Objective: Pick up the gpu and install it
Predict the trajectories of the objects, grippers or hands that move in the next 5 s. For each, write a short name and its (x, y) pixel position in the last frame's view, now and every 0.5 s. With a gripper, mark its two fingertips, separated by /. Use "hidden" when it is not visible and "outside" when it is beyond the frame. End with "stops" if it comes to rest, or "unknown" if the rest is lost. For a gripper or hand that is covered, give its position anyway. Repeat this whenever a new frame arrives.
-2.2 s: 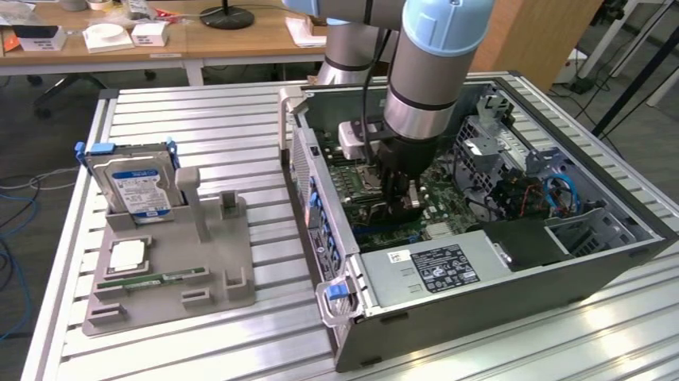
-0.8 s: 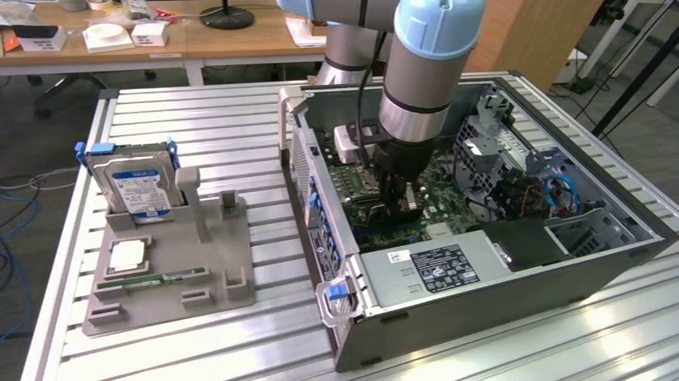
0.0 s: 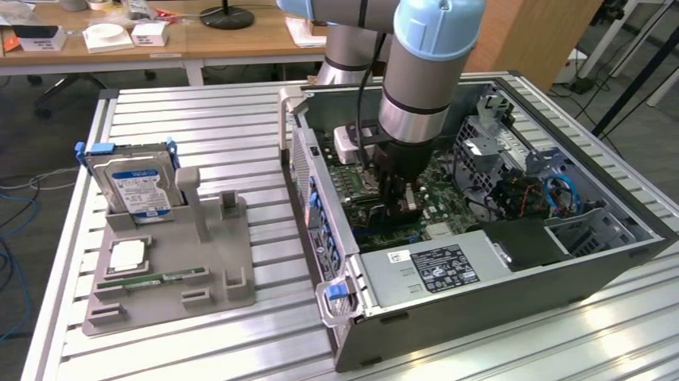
gripper: (383, 211)/(386, 219) (383, 211)/(386, 220) (383, 211)/(386, 220) (382, 205)/(387, 220) (383, 192)/(391, 214) (384, 191)/(392, 210) (386, 196)/(390, 205) (388, 200)/(388, 201) stops

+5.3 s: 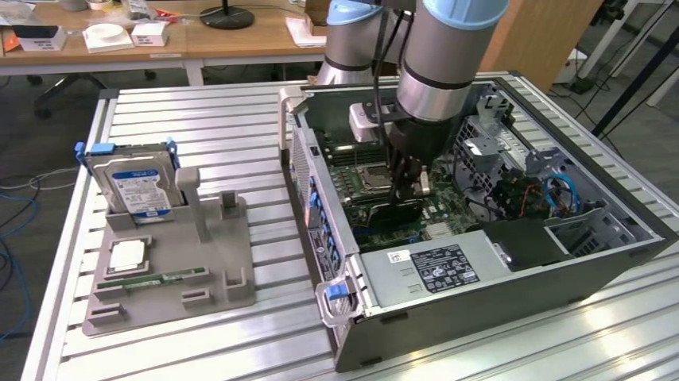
gripper: (395, 201)/(395, 201) (395, 204)/(395, 204) (394, 205)/(395, 205) (394, 205)/(394, 206) (393, 203)/(393, 203) (389, 199)/(389, 199) (376, 195)/(376, 196) (362, 192)/(362, 193) (349, 192)/(349, 192) (347, 189)/(347, 189) (341, 190)/(341, 190)

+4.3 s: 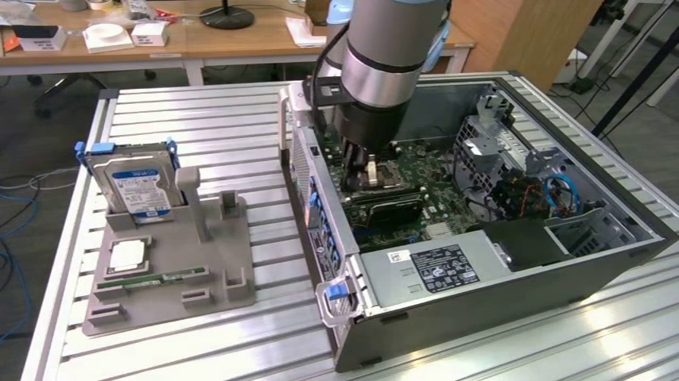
gripper: (349, 189)/(349, 189) (342, 189)/(342, 189) (341, 192)/(342, 192) (339, 194)/(339, 194) (337, 194)/(337, 195) (336, 196)/(336, 196) (336, 199)/(336, 199) (340, 197)/(340, 198) (335, 198)/(335, 198) (331, 195)/(331, 195) (337, 193)/(337, 194)

